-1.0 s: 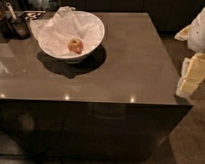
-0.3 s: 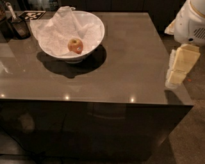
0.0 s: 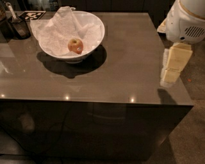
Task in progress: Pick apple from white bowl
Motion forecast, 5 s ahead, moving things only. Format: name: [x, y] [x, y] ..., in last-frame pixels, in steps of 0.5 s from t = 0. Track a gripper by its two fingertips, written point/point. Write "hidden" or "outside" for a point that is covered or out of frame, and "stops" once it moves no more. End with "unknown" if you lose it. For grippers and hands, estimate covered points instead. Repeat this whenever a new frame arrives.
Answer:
robot gripper: [166, 86]/[165, 77] [155, 79]/[154, 70] [134, 64]/[134, 57] [133, 61]/[133, 53] [124, 58]/[125, 51] [109, 49]/[110, 42] [99, 45]/[101, 38] [92, 44]/[94, 37] [84, 43]/[86, 37] [76, 44]/[79, 37] [70, 45]/[73, 38]

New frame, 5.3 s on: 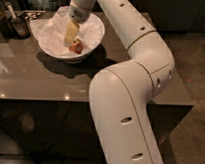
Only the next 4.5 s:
red apple: [76, 46] [76, 46] [76, 46] [76, 46] [76, 46] [75, 46] [74, 46] [74, 46] [72, 42] [70, 36]
robot gripper: [67, 45]/[70, 38] [66, 48]/[70, 41] [67, 50]/[70, 43] [68, 52]/[72, 44] [68, 53]/[72, 45] [70, 52]/[73, 46] [70, 51]/[72, 46] [70, 50]/[72, 46] [67, 47]/[70, 42] [65, 40]/[68, 35]

